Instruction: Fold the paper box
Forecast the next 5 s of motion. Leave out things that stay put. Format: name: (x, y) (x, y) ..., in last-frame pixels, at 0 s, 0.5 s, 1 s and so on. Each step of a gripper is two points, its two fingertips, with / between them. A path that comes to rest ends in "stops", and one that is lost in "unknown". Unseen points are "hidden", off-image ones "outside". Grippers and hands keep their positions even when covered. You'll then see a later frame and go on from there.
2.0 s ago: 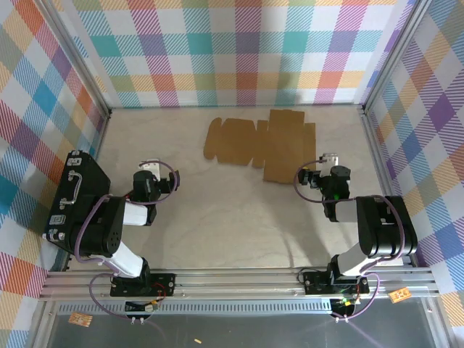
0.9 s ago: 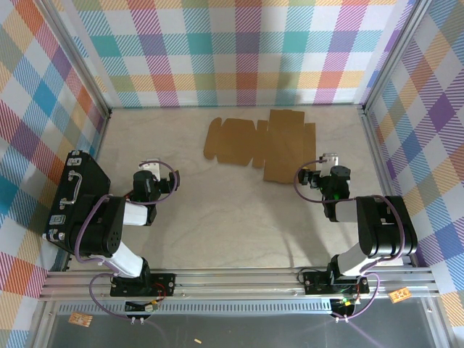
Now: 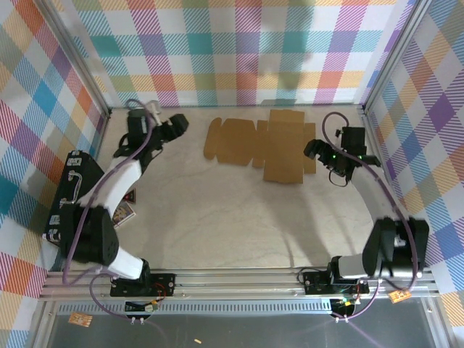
brown cardboard box blank: (264, 145) (264, 145) (260, 150) (255, 155) (249, 160) (245, 173) (246, 181) (246, 180) (248, 187) (248, 185) (254, 183)
robot's left gripper: (171, 127)/(186, 120) (230, 148)/(238, 145) (224, 163)/(232, 160) (224, 170)/(231, 166) (221, 187)/(230, 179) (181, 139)/(197, 140) (192, 158)/(207, 167) (209, 162)/(210, 162) (214, 159)/(214, 160) (213, 159)/(214, 159) (213, 162)/(215, 163)
robot's right gripper: (310, 150)/(330, 162) (305, 166)/(319, 182) (287, 169)/(298, 189) (280, 167)/(286, 187) (286, 162)/(286, 162) (273, 147)/(274, 146) (285, 160)/(286, 160) (279, 164)/(286, 157) (289, 134)/(303, 142) (258, 144)/(265, 162) (248, 148)/(249, 155)

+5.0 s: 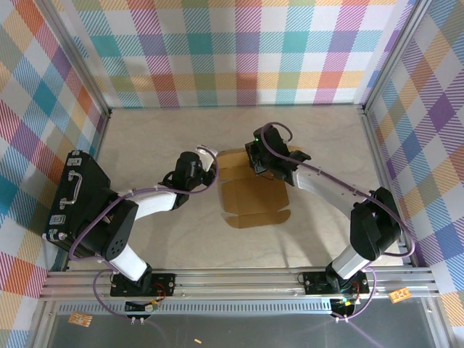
brown cardboard box blank: (254, 183) (254, 184) (255, 183) (256, 182) (254, 171) (258, 167) (276, 207) (273, 208) (265, 194) (262, 190) (263, 191)
robot's left gripper: (213, 162)/(215, 163) (190, 156)/(206, 160) (219, 160)/(232, 158) (232, 161)/(243, 156) (220, 172)/(229, 168) (207, 167)/(220, 162) (198, 175)/(210, 175) (217, 204)/(229, 207) (216, 195)/(227, 194) (222, 190)/(233, 186) (234, 179)/(240, 174)
robot's right gripper: (248, 149)/(249, 155) (251, 153)/(252, 154) (251, 154)/(251, 155) (252, 155)/(252, 155) (249, 160)/(250, 160) (257, 168)/(257, 168) (271, 161)/(271, 161) (263, 165)/(263, 165) (256, 158)/(256, 158) (258, 160)/(258, 160) (260, 159)/(260, 159)

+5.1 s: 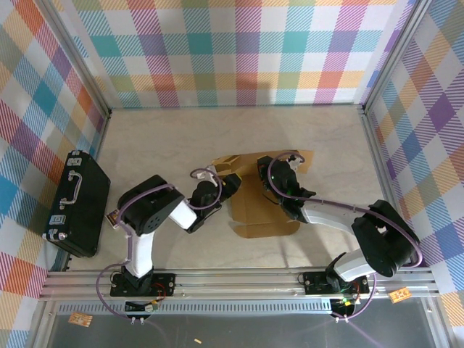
brown cardboard box blank: (263, 191) (265, 191) (268, 191) (266, 189) (265, 189) (265, 189) (267, 190) (268, 190) (270, 191) (275, 192) (284, 188)
robot's left gripper: (233, 181)/(240, 176) (224, 186)/(235, 176) (234, 179)/(243, 170) (225, 187)/(234, 182) (220, 194)/(220, 193) (223, 189)/(223, 189) (234, 176)/(236, 174) (246, 175)/(249, 172) (225, 194)/(229, 190) (199, 155)/(203, 152) (235, 181)/(242, 184)
robot's right gripper: (260, 159)/(260, 159) (261, 159)/(261, 160) (264, 157)/(264, 158) (262, 155)/(262, 155) (260, 153)/(260, 153) (261, 152)/(261, 153) (265, 151)/(265, 151) (266, 151)/(266, 151) (266, 151)/(267, 152) stops

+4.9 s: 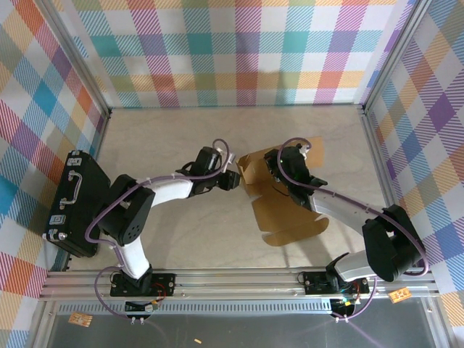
brown cardboard box blank: (283, 189) (285, 188) (283, 183) (281, 179) (285, 176) (290, 173) (293, 170) (291, 165) (291, 167) (281, 186) (281, 186)
robot's left gripper: (232, 176)/(239, 179) (244, 181)/(251, 189) (241, 183)/(248, 194) (217, 176)/(225, 182) (222, 177)/(230, 183) (242, 170)/(249, 179) (250, 166)/(258, 173) (255, 162)/(261, 167) (253, 162)/(254, 163) (248, 171)/(249, 171) (248, 171)/(255, 176)
robot's right gripper: (268, 154)/(268, 154) (268, 154)/(269, 154) (268, 157)/(268, 157) (263, 153)/(263, 154) (260, 153)/(260, 153) (259, 150)/(260, 154) (260, 152)/(261, 153) (264, 152)/(264, 152) (264, 150)/(266, 155) (271, 141)/(275, 153) (274, 149)/(275, 151)

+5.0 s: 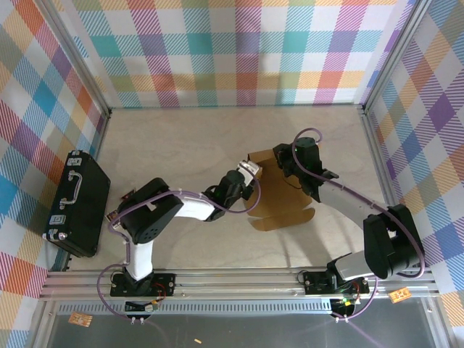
brown cardboard box blank: (281, 186) (277, 187) (274, 188) (271, 189) (268, 191) (265, 192) (264, 194) (263, 194) (260, 193) stops
robot's left gripper: (248, 171)/(255, 176) (249, 160)/(262, 166) (251, 157)/(256, 159) (241, 160)/(252, 163) (242, 167)/(243, 168) (240, 167)/(242, 167) (238, 169)/(239, 169) (236, 170)/(241, 171) (236, 174)/(237, 174) (218, 175)/(233, 178) (231, 161)/(242, 170)
robot's right gripper: (274, 149)/(275, 151) (275, 149)/(275, 150) (276, 149)/(276, 149) (271, 152)/(272, 157) (269, 153)/(270, 157) (266, 154)/(271, 167) (283, 151)/(296, 165) (257, 149)/(260, 151) (258, 153)/(261, 155) (257, 139)/(268, 145) (288, 143)/(302, 152)

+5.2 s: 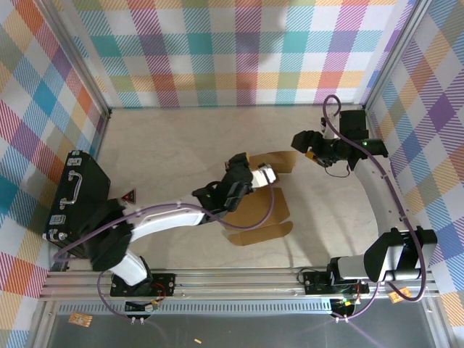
brown cardboard box blank: (258, 196) (259, 195) (257, 195) (251, 180) (247, 173) (246, 172) (246, 171) (246, 171) (246, 181) (246, 190) (248, 191)
robot's left gripper: (247, 157)/(253, 170) (258, 160)/(257, 171) (255, 161)/(255, 165) (256, 165)/(256, 169) (252, 159)/(252, 166) (230, 117)/(242, 134) (234, 137)/(238, 151) (231, 134)/(233, 141) (234, 149)/(234, 150) (245, 154)/(245, 154) (245, 154)/(245, 155)
robot's right gripper: (292, 145)/(305, 154) (290, 150)/(302, 159) (269, 152)/(278, 161) (259, 155)/(269, 164) (293, 142)/(304, 153) (293, 143)/(305, 153) (290, 147)/(302, 157) (291, 146)/(303, 156) (293, 158)/(301, 167) (281, 181)/(281, 182) (269, 176)/(270, 177)

